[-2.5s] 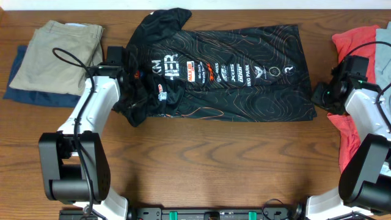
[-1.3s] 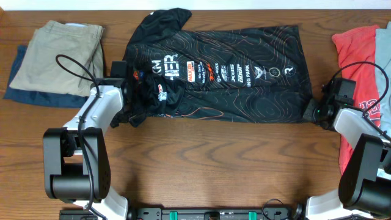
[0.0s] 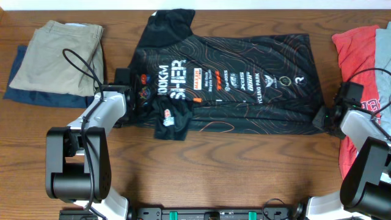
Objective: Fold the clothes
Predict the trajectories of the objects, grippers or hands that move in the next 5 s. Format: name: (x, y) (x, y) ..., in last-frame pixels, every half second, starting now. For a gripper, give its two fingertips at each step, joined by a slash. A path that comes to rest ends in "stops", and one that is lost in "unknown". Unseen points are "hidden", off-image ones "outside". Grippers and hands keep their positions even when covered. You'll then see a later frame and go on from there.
black printed jersey: (221, 83) (224, 85) (225, 85) (225, 85) (225, 85) (225, 84) (225, 84) (225, 88) (224, 97) (224, 106) (224, 106)
robot's left gripper: (111, 121)/(114, 121) (117, 117)/(121, 116) (155, 116)/(163, 115) (164, 116)/(173, 116) (169, 108)/(170, 108) (143, 87)/(157, 83) (127, 107)/(143, 102) (131, 117)/(141, 115) (131, 140)/(132, 140) (119, 128)/(139, 122) (121, 82)/(144, 78)
robot's right gripper: (325, 126)/(325, 126) (331, 129)/(331, 129) (330, 129)/(330, 129) (331, 129)/(331, 129) (331, 129)/(331, 129) (330, 129)/(330, 129) (330, 129)/(330, 129) (330, 128)/(330, 129) (329, 140)/(329, 140) (326, 146)/(331, 150) (321, 114)/(341, 128)

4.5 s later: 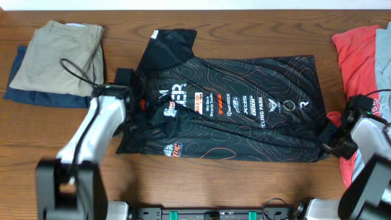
black printed jersey: (224, 106) (224, 106) (224, 106) (224, 106) (224, 106) (224, 106) (224, 106) (224, 106) (223, 107) (222, 107) (223, 121)
robot's left gripper: (119, 128)/(139, 122) (121, 82)/(144, 78) (132, 50)/(153, 49) (143, 53)/(162, 53) (161, 56)/(163, 56) (161, 57)/(162, 57) (159, 59)/(160, 59) (159, 59)/(160, 59) (159, 59)/(160, 59) (156, 63)/(157, 63) (146, 79)/(147, 79)
robot's right gripper: (326, 146)/(331, 150) (321, 114)/(341, 128) (311, 111)/(333, 124) (311, 109)/(333, 122) (312, 108)/(333, 121) (303, 98)/(321, 105) (297, 63)/(318, 68) (296, 52)/(316, 57) (306, 54)/(306, 54) (308, 66)/(308, 66) (332, 95)/(332, 95)

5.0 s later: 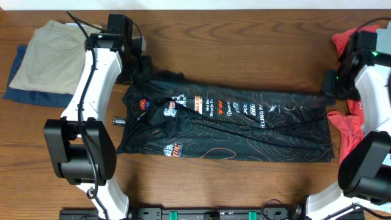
black printed jersey: (223, 121) (224, 128) (225, 130) stops
robot's left gripper: (146, 79)/(147, 79) (141, 103)/(142, 103) (143, 126)/(143, 126) (136, 134)/(147, 132) (153, 106)/(168, 104) (175, 95)/(187, 96) (179, 102)/(182, 103) (180, 99)/(180, 99) (186, 120)/(186, 120) (204, 133)/(205, 133) (189, 113)/(202, 115)
robot's right gripper: (332, 95)/(332, 95) (332, 115)/(332, 115) (331, 124)/(331, 124) (324, 123)/(340, 128) (318, 123)/(340, 130) (316, 123)/(339, 132) stops

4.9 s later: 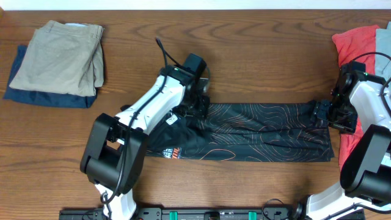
black printed jersey: (225, 131) (224, 131) (224, 131) (223, 130) (221, 130) (218, 131) (211, 131) stops
robot's left gripper: (194, 115)/(206, 117) (152, 95)/(166, 93) (144, 95)/(158, 93) stops
robot's right gripper: (316, 123)/(339, 132) (309, 131)/(334, 138) (303, 126)/(325, 130) (310, 126)/(310, 127) (325, 122)/(325, 122) (289, 110)/(289, 110) (245, 115)/(251, 114) (235, 119)/(249, 115) (244, 134)/(263, 130) (249, 141)/(249, 141) (230, 149)/(234, 147)

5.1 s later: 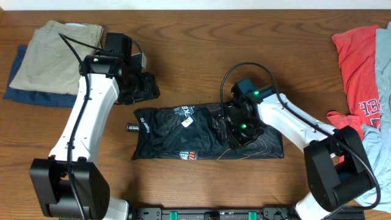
black printed jersey: (208, 131) (208, 131) (208, 131) (208, 131) (208, 131) (209, 131) (206, 131) (202, 130) (199, 129) (203, 130) (208, 130)
robot's left gripper: (143, 96)/(159, 93) (141, 102)/(159, 98) (139, 104)/(159, 100) (138, 104)/(159, 100) (138, 118)/(162, 114) (137, 139)/(161, 135) (152, 134)/(153, 134) (121, 109)/(122, 109) (185, 108)/(186, 108) (225, 128)/(226, 129) (216, 119)/(227, 122)
robot's right gripper: (232, 147)/(235, 146) (236, 103)/(245, 100) (230, 123)/(237, 121) (210, 126)/(217, 123) (233, 115)/(243, 112) (236, 116)/(247, 113) (243, 117)/(255, 114) (272, 115)/(284, 114) (275, 114)/(288, 114) (275, 114)/(288, 114) (264, 113)/(282, 113)

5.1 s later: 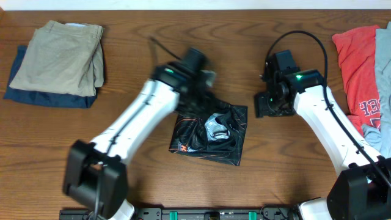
black printed jersey: (209, 130) (209, 130) (210, 130) (210, 130) (210, 130) (210, 130) (210, 130) (210, 130) (207, 126) (204, 120) (172, 88)
robot's left gripper: (202, 111)/(214, 113) (157, 95)/(173, 92) (156, 95)/(173, 92) (155, 97)/(172, 94) (155, 100)/(172, 97) (155, 100)/(172, 97) (155, 100)/(172, 97) (152, 101)/(174, 98) (168, 109)/(187, 108) (197, 119)/(198, 119) (147, 74)/(148, 74)
robot's right gripper: (256, 111)/(274, 110) (219, 119)/(232, 114) (258, 115)/(266, 115) (250, 116)/(262, 116) (211, 142)/(226, 135) (214, 147)/(220, 144) (250, 158)/(259, 156) (258, 148)/(265, 148) (263, 134)/(278, 136) stops

